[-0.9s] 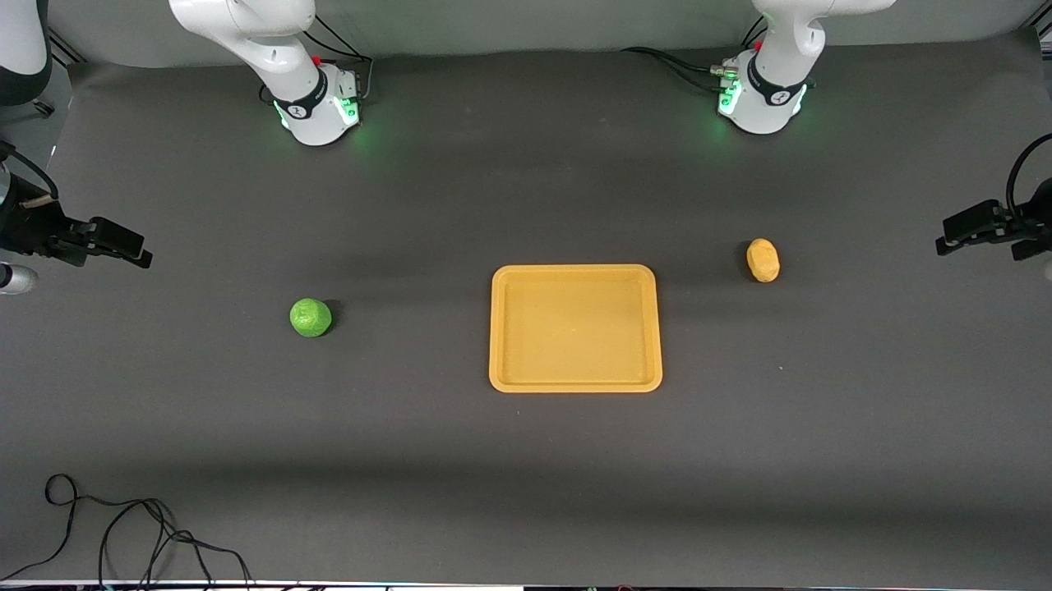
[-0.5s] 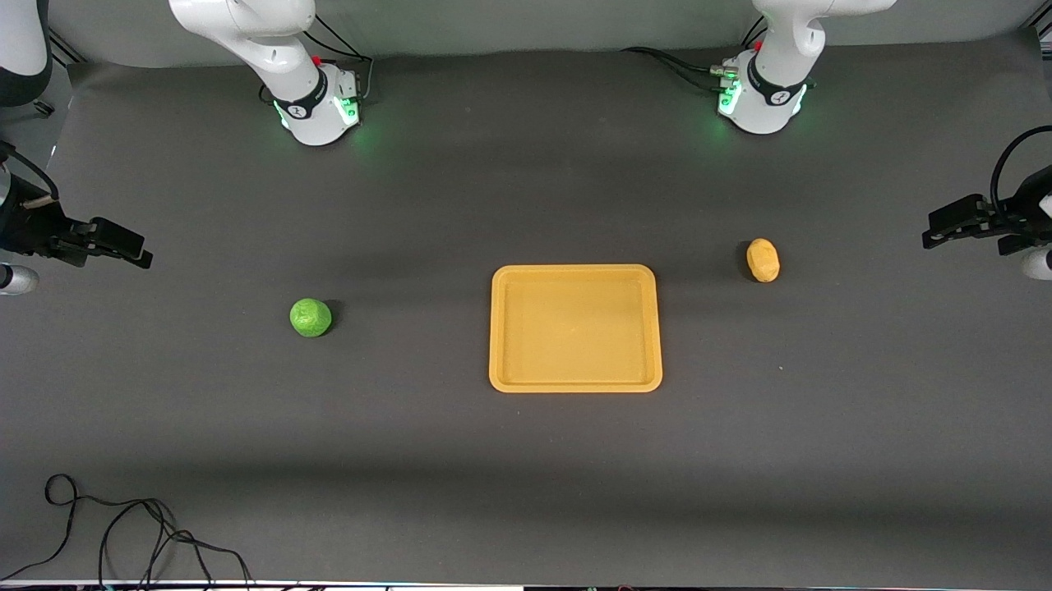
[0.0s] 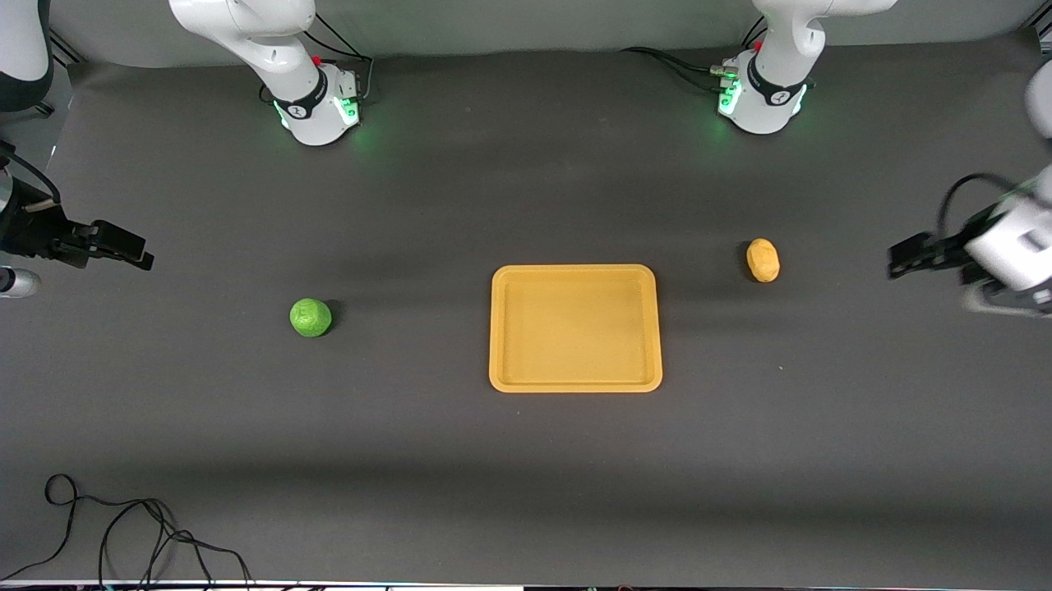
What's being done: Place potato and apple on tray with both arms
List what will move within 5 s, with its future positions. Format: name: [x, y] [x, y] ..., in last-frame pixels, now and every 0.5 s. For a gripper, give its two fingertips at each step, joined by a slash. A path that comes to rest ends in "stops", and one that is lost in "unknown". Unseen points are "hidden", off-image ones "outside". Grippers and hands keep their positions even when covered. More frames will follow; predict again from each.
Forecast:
green apple: [311, 317] [311, 317] [311, 317] [311, 317] [311, 317] [306, 322] [256, 312] [236, 303] [307, 300] [467, 286] [568, 289]
yellow potato: [763, 259] [763, 259] [763, 259] [760, 259] [707, 282] hidden hidden [634, 318] stops
robot's left gripper: [892, 274]/[958, 279] [792, 287]/[842, 291] [757, 264]/[800, 267] [751, 269]/[776, 271] [704, 296]/[731, 297] [614, 316]/[640, 320] [620, 322]/[648, 326] [623, 325]/[667, 333] [735, 335]/[793, 338] [828, 287]/[893, 290] [852, 267]/[916, 269]
robot's right gripper: [90, 262]/[149, 264] [148, 256]/[205, 254] [192, 252]/[245, 248] [266, 300]/[310, 296] [286, 317]/[327, 313] [296, 324]/[325, 321] [249, 321]/[283, 318] [197, 302]/[238, 298] [269, 301]/[309, 300] [464, 279]/[503, 285] [557, 284]/[589, 291]

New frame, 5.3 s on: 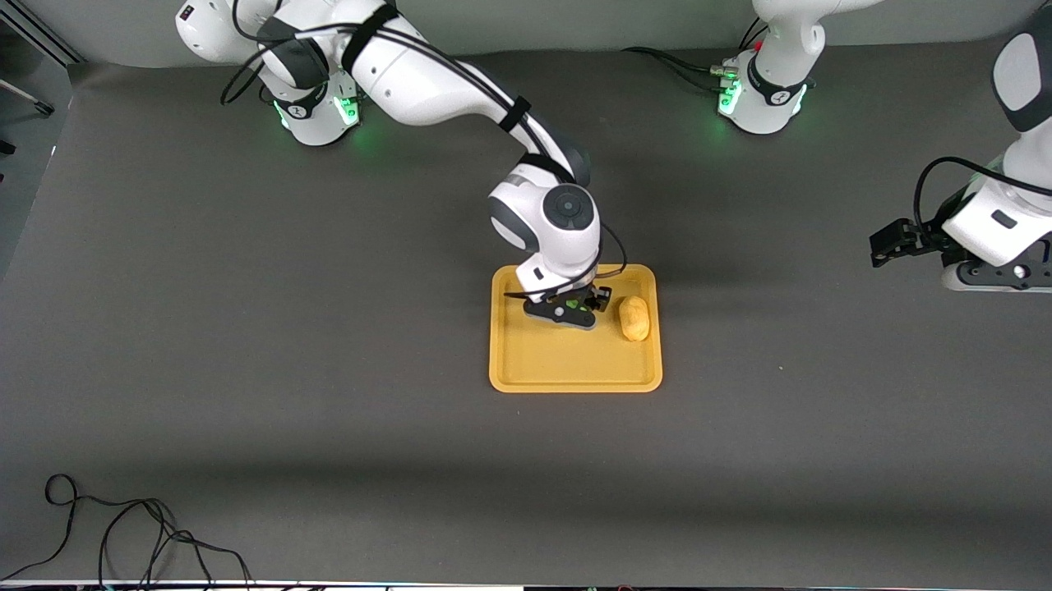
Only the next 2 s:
robot's left gripper: [876, 261]/[942, 262] [909, 257]/[975, 258] stops
robot's right gripper: [557, 304]/[587, 311] [553, 312]/[591, 321] [530, 293]/[578, 307] [379, 268]/[439, 282] [149, 265]/[210, 269]

